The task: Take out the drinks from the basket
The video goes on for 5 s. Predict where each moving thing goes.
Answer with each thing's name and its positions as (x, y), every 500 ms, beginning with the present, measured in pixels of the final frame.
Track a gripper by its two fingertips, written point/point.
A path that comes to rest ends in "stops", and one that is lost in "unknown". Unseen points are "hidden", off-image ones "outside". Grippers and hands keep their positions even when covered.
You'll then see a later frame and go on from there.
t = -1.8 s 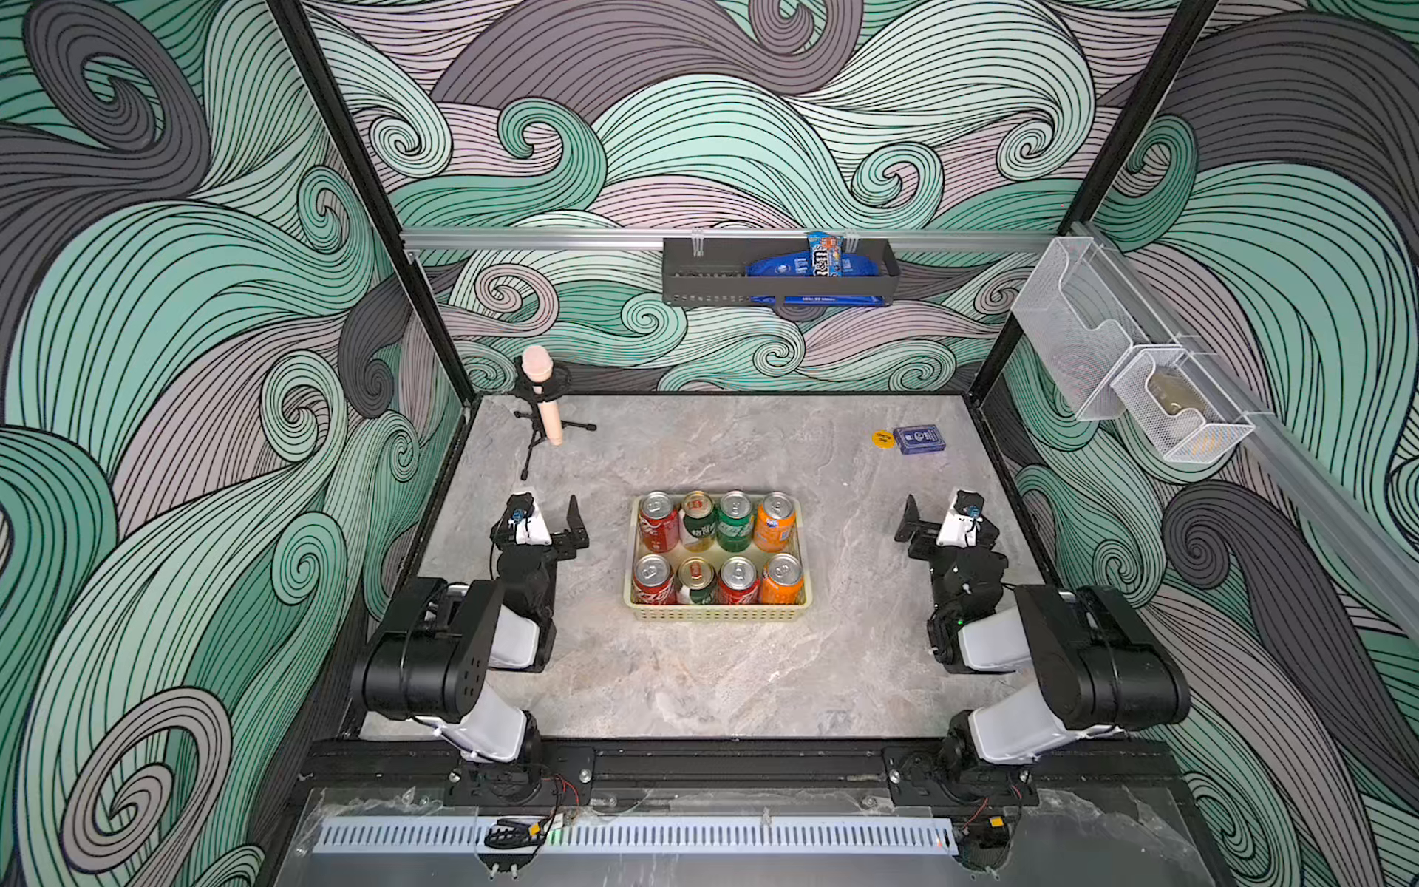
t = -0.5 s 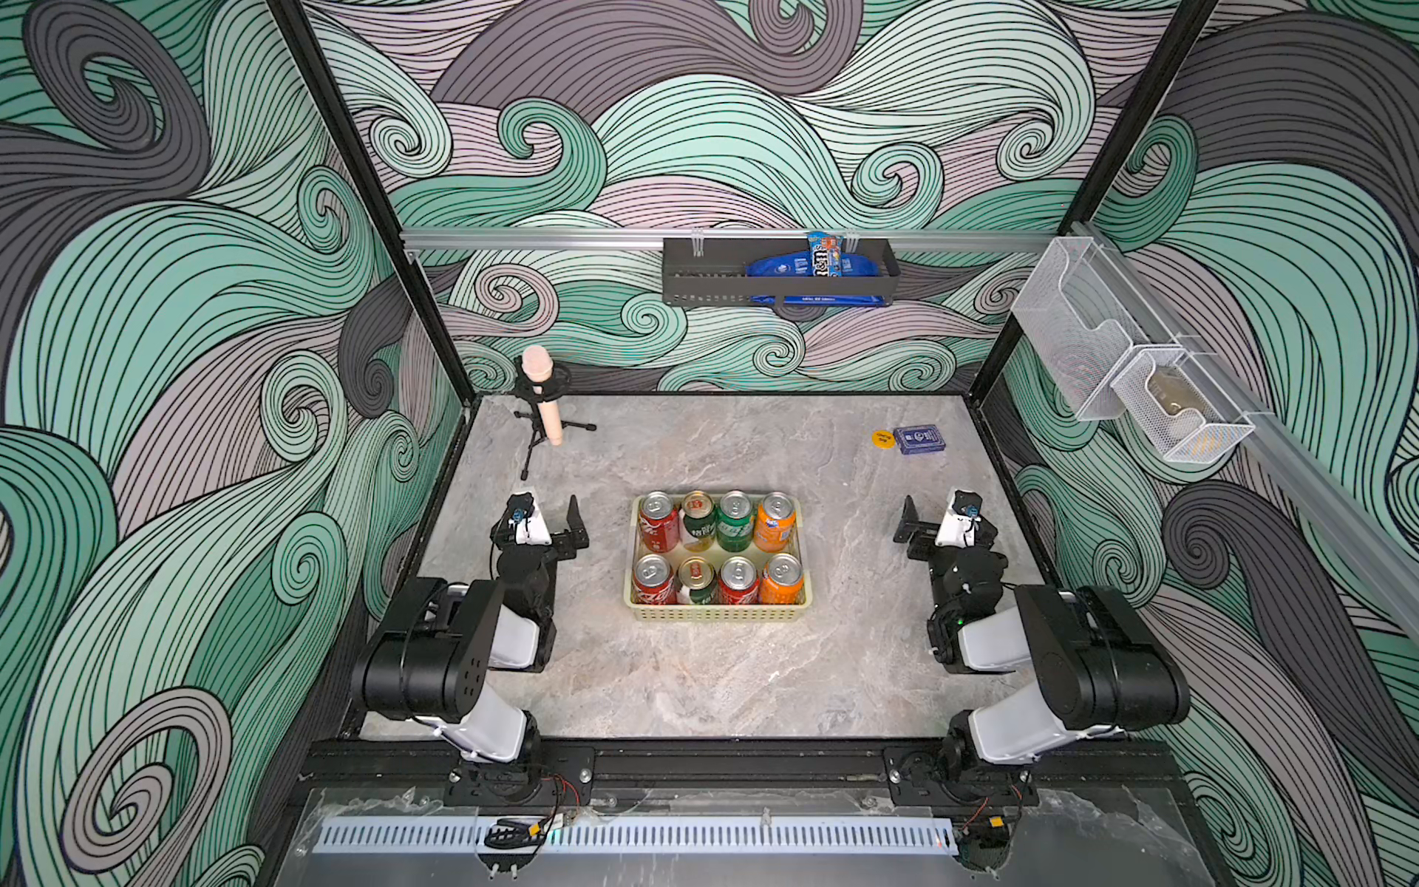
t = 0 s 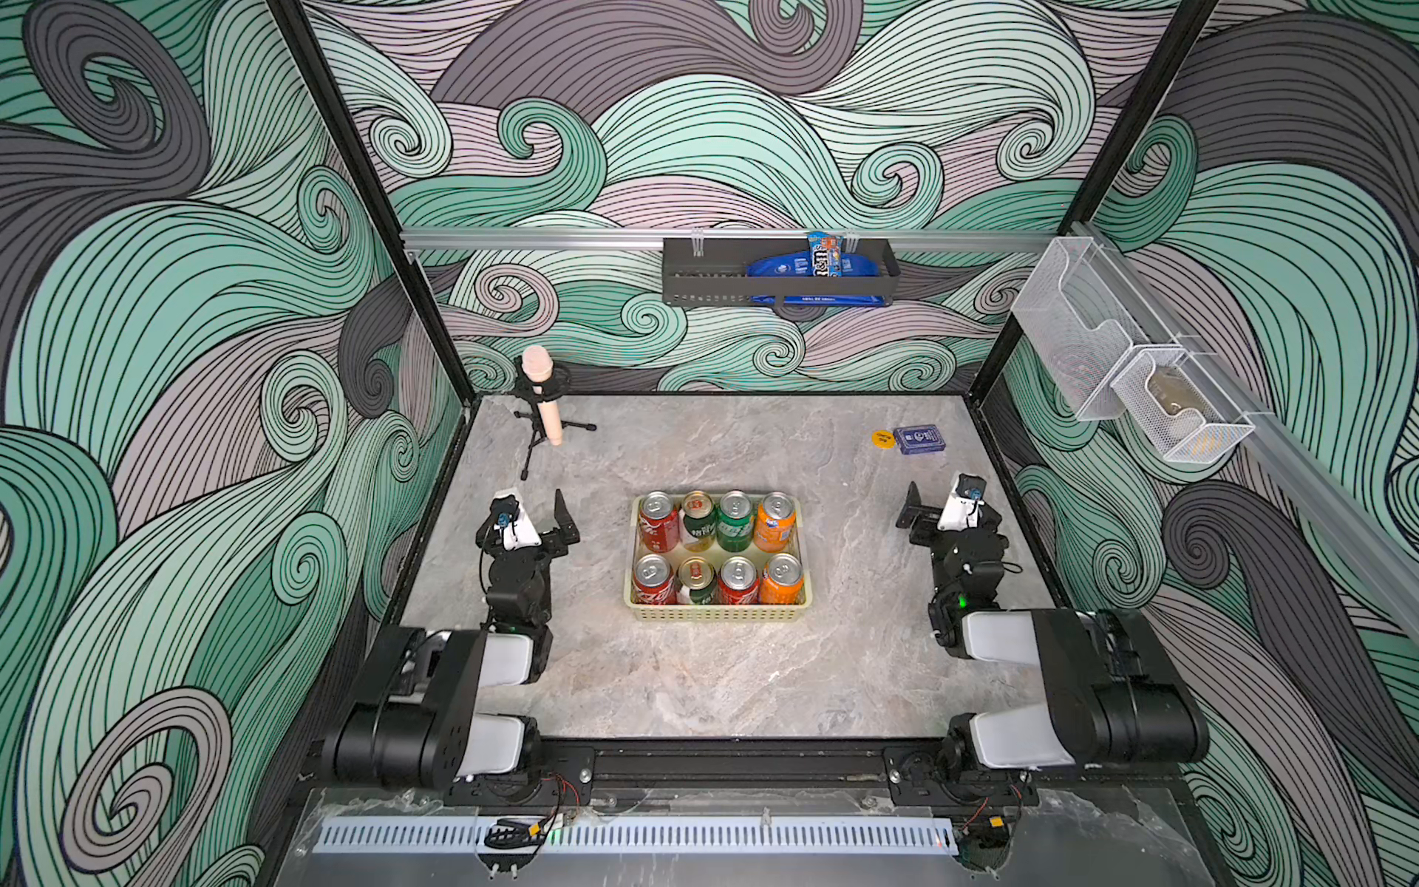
robot's left gripper: (502, 506)/(560, 493) (503, 477)/(551, 446) (552, 512)/(598, 487) (590, 535)/(634, 515) (603, 551)/(646, 539) stops
robot's right gripper: (911, 485)/(971, 494) (915, 473)/(971, 491) (891, 480)/(943, 491) (854, 487)/(899, 490) (807, 524)/(850, 515) (782, 535)/(826, 521) (765, 559)/(809, 539) (760, 579)/(805, 557) (765, 585)/(808, 563) (761, 590)/(802, 569) (758, 585)/(794, 568)

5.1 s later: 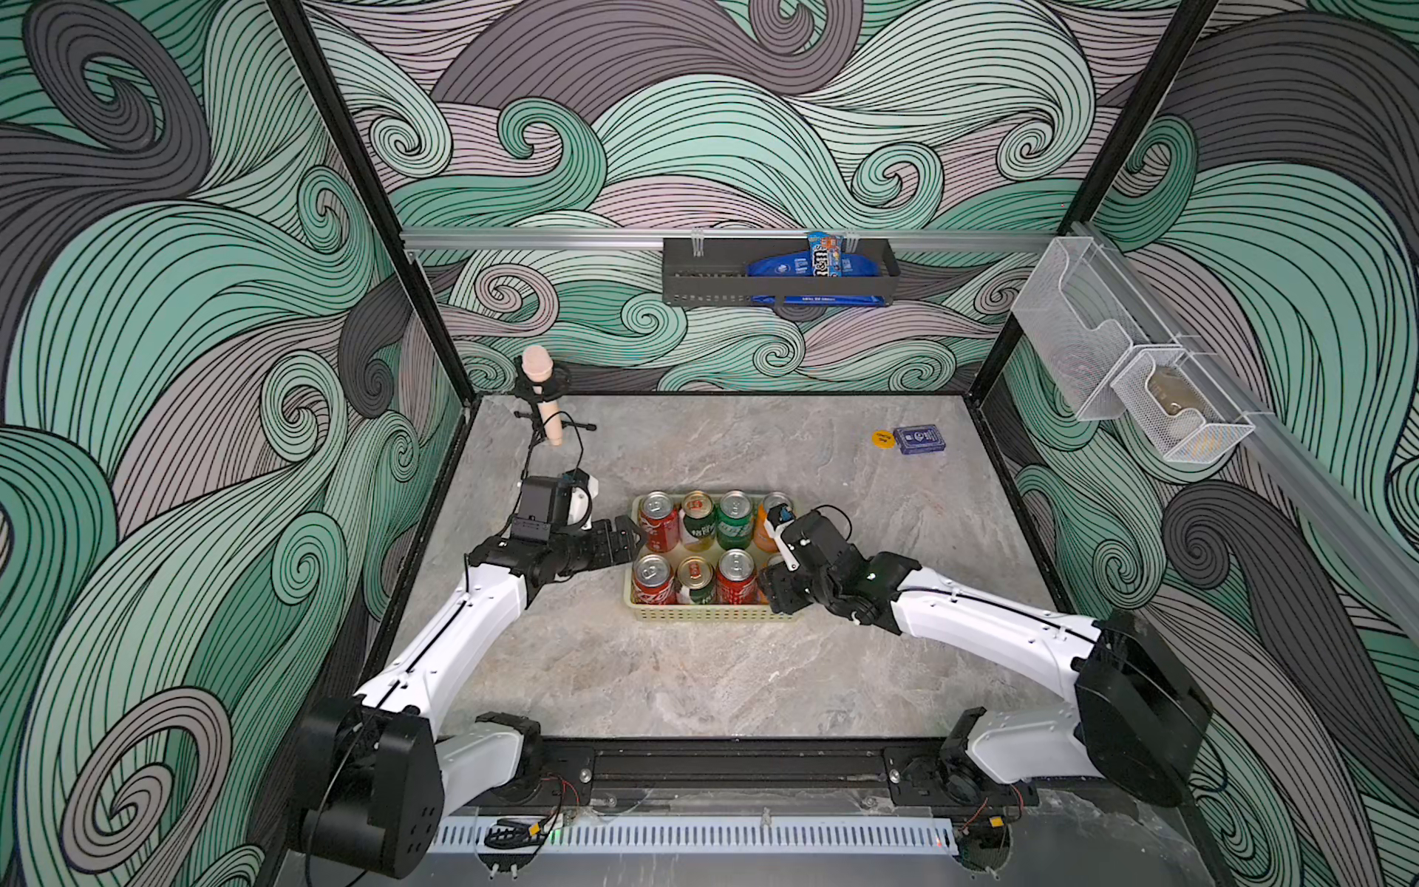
orange soda can: (778, 583) (780, 583) (782, 580) (786, 568) (797, 547) (818, 535) (836, 549) (840, 571) (836, 587) stops
robot's left gripper: (601, 549)/(646, 537) (602, 548)/(646, 537) (602, 548)/(647, 537) (603, 549)/(648, 538) (609, 532)/(653, 522) (625, 528)/(669, 520) (640, 527)/(685, 522) (621, 530)/(672, 526) (613, 533)/(666, 529) stops
robot's right gripper: (759, 584)/(794, 568) (764, 585)/(799, 569) (767, 579)/(802, 564) (769, 558)/(806, 543) (777, 532)/(815, 518) (801, 514)/(841, 502) (822, 544)/(862, 534) (824, 562)/(864, 554) (823, 585)/(862, 578) (815, 587)/(853, 581) (807, 581)/(852, 575)

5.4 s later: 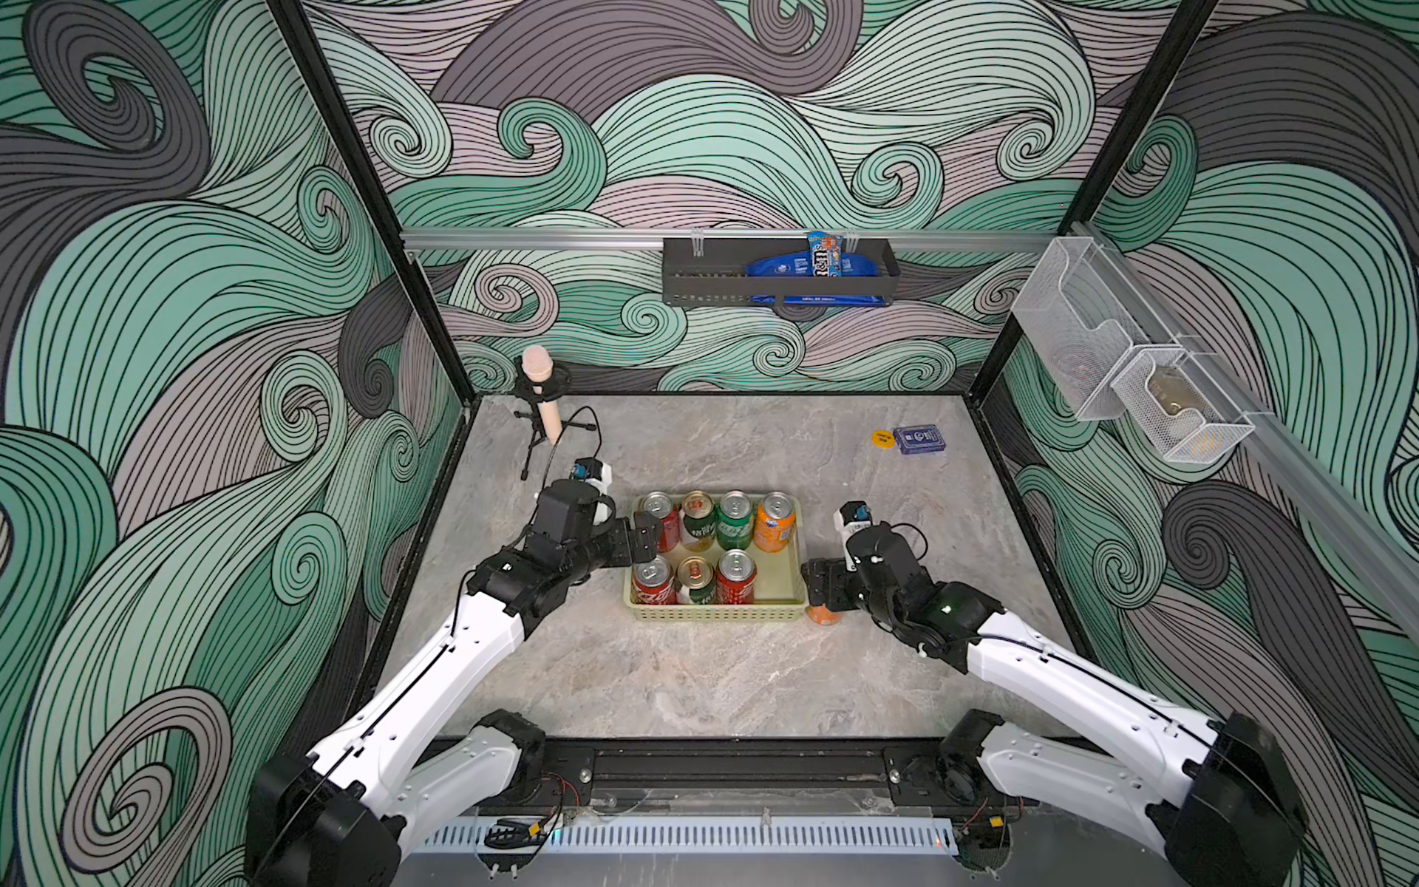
robot's left gripper: (606, 528)/(659, 524) (603, 523)/(658, 518) (607, 516)/(659, 510) (604, 514)/(656, 507) (606, 514)/(657, 506) (606, 514)/(656, 506) (609, 516)/(658, 508) (611, 516)/(660, 509) (613, 518)/(661, 511) (623, 519)/(668, 510) (652, 507)/(693, 498)
robot's right gripper: (802, 570)/(850, 565) (804, 525)/(856, 519) (775, 511)/(823, 501) (770, 512)/(816, 500) (764, 517)/(808, 503) (760, 515)/(802, 500) (755, 521)/(796, 506) (755, 519)/(790, 507) (758, 522)/(791, 511) (765, 512)/(800, 501) (771, 501)/(806, 490)

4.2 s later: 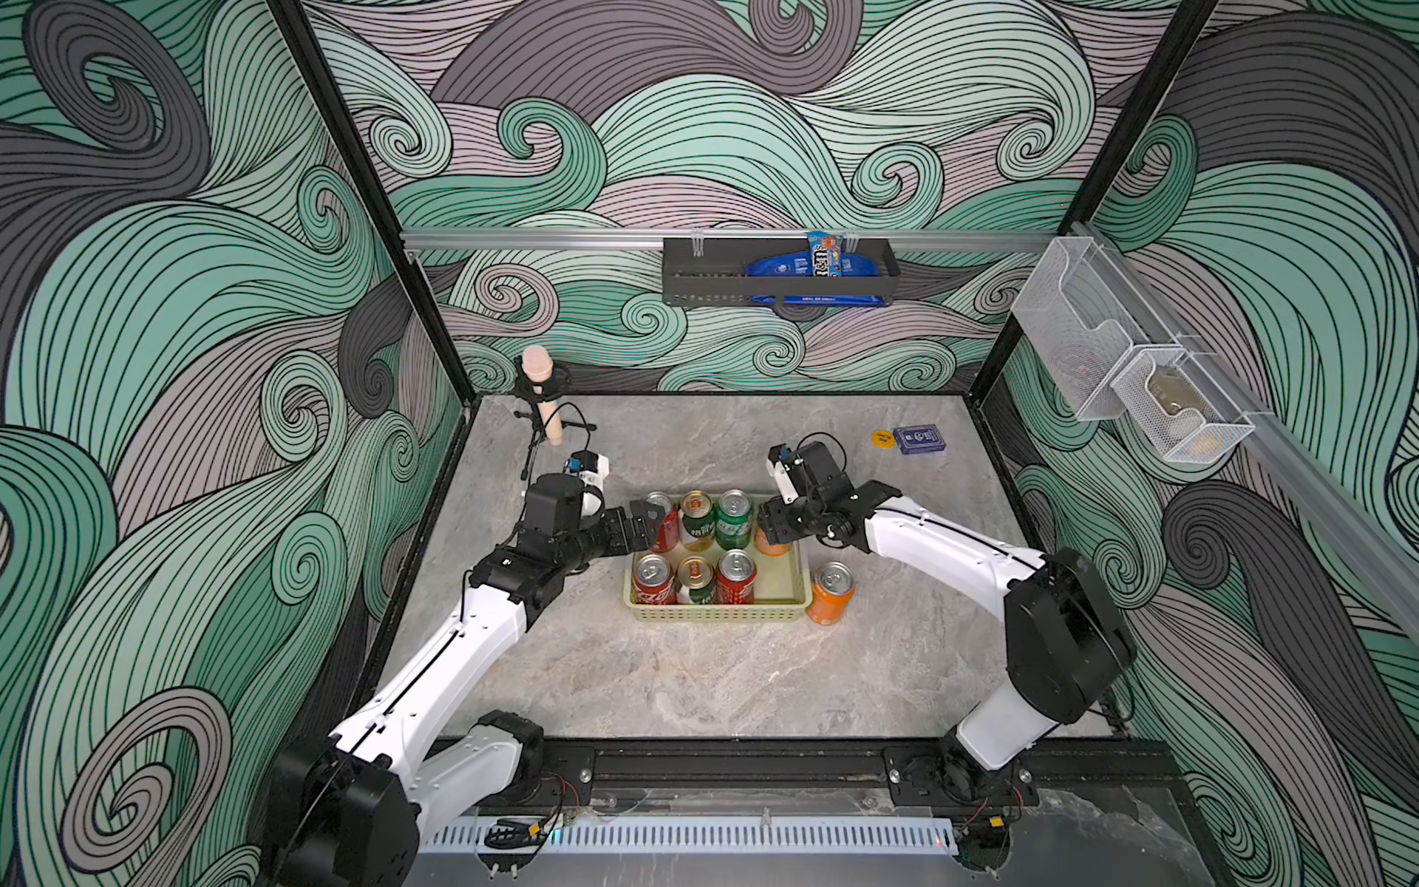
orange soda can: (776, 526) (786, 514) (796, 502) (812, 495) (832, 493) (838, 502) (835, 519) (827, 526) stops
robot's left gripper: (615, 518)/(662, 511) (635, 513)/(677, 503) (669, 508)/(710, 501) (702, 513)/(744, 510) (708, 516)/(751, 514) (679, 506)/(727, 503) (643, 517)/(692, 509) (608, 512)/(658, 500) (606, 521)/(655, 510) stops
robot's right gripper: (761, 521)/(795, 510) (769, 504)/(804, 493) (774, 498)/(809, 487) (806, 481)/(844, 472) (824, 479)/(862, 473) (827, 496)/(865, 490) (822, 511)/(859, 507) (812, 517)/(848, 512) (803, 523)/(839, 517) (799, 522)/(839, 516) (800, 498)/(850, 492)

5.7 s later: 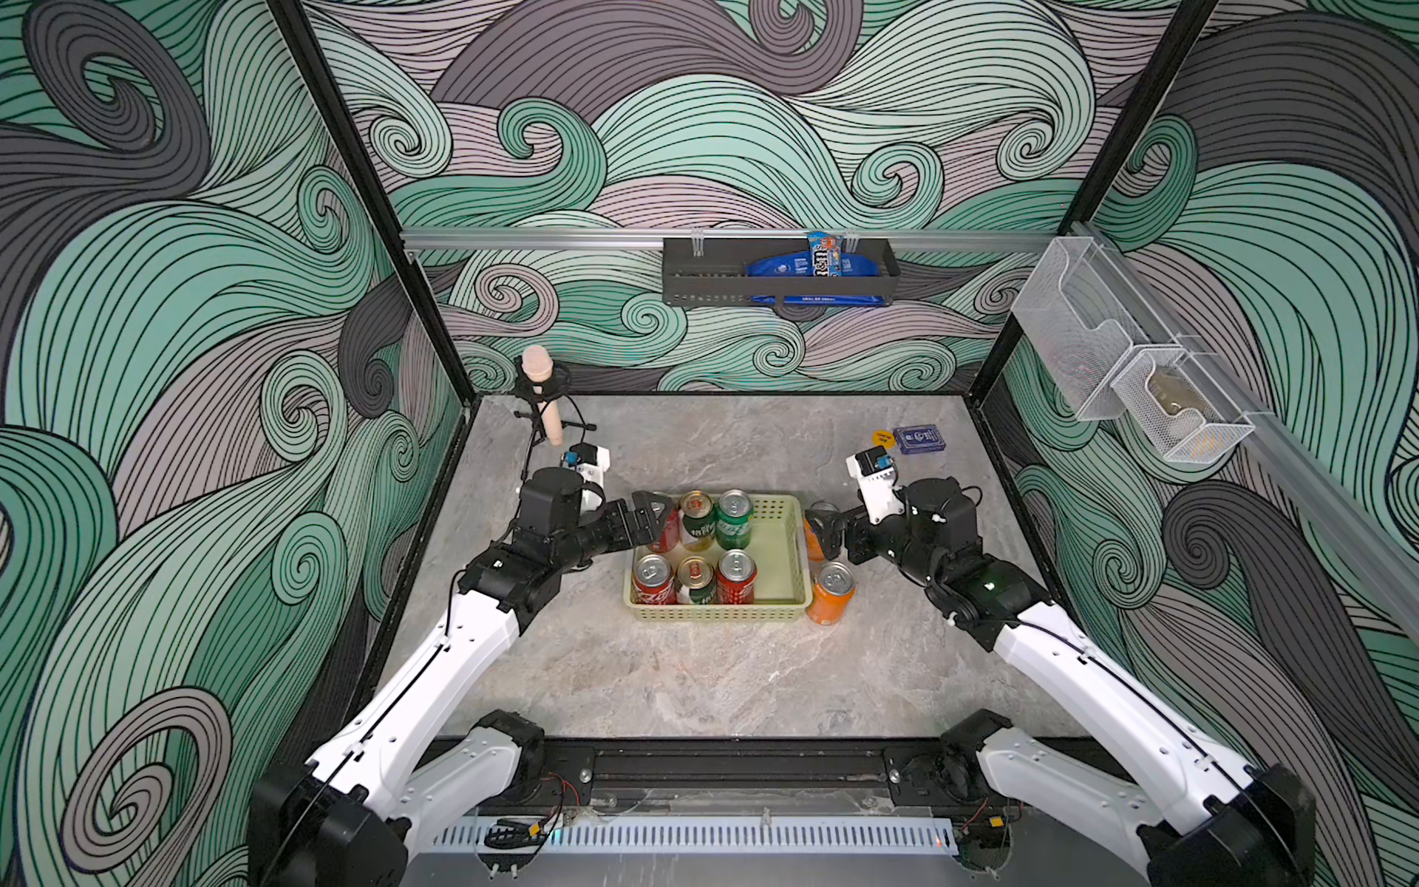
robot's left gripper: (623, 513)/(670, 503) (604, 492)/(656, 487) (581, 504)/(633, 495) (580, 506)/(628, 494) (581, 504)/(628, 492) (581, 505)/(627, 493) (582, 505)/(627, 493) (582, 504)/(627, 492) (582, 504)/(627, 492) (591, 506)/(633, 495) (607, 506)/(644, 498)
robot's right gripper: (806, 514)/(857, 494) (787, 521)/(834, 502) (752, 509)/(797, 495) (738, 510)/(784, 497) (718, 513)/(763, 499) (717, 524)/(761, 508) (714, 525)/(759, 508) (717, 521)/(757, 506) (722, 519)/(754, 508) (732, 509)/(766, 497) (741, 503)/(776, 492)

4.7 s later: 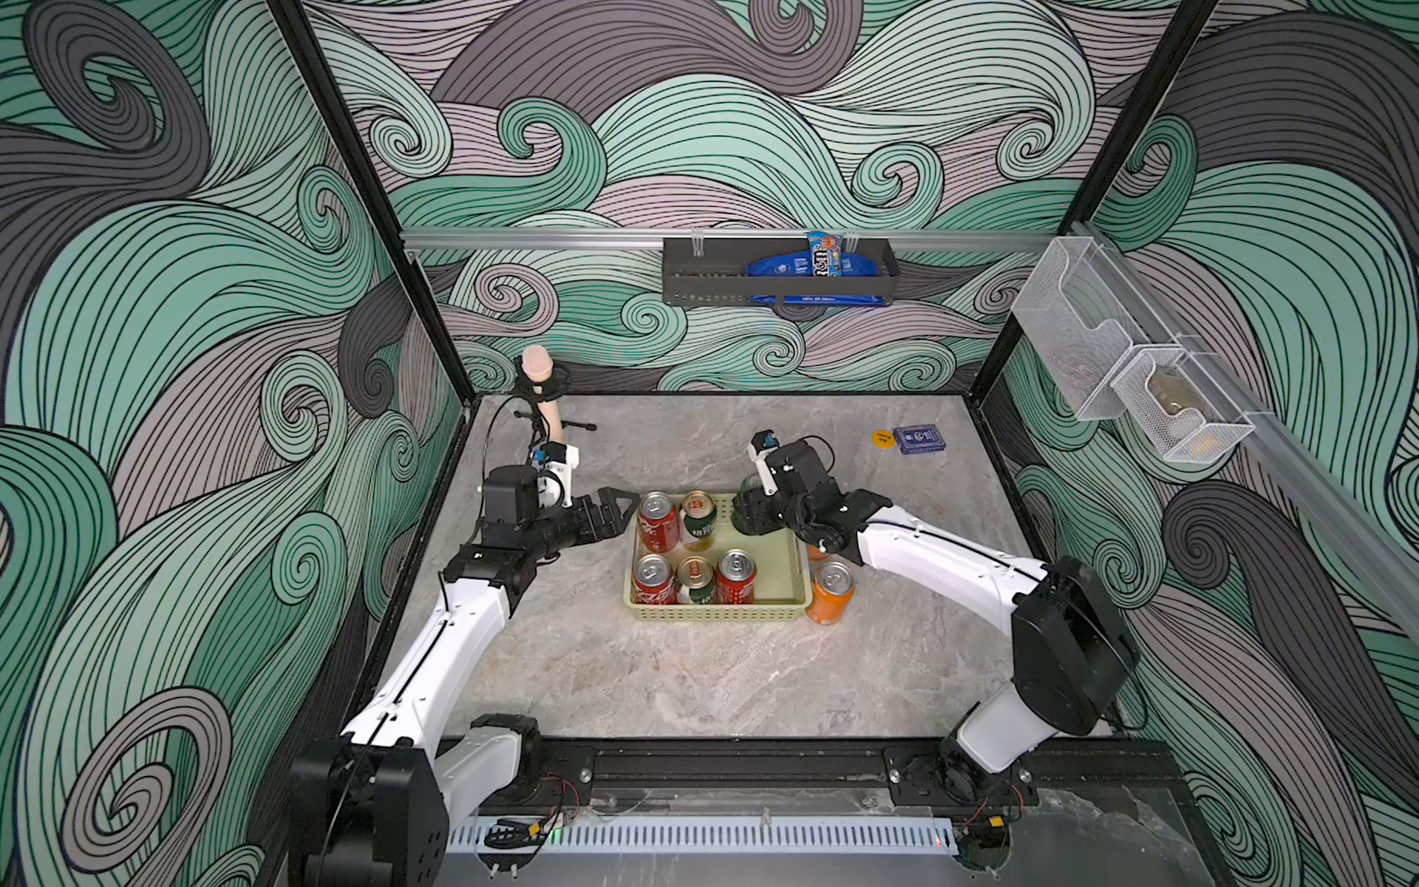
green soda can: (752, 512) (758, 508) (762, 467) (754, 455) (760, 464) (765, 471) (767, 472) (769, 470) (769, 470) (769, 470) hidden
robot's right gripper: (736, 502)/(771, 491) (744, 499)/(779, 488) (750, 461)/(787, 452) (738, 445)/(773, 436) (751, 455)/(785, 449) (752, 468)/(785, 462) (754, 480)/(787, 473) (748, 477)/(790, 469) (749, 448)/(796, 438) (727, 472)/(772, 450) (691, 514)/(731, 488)

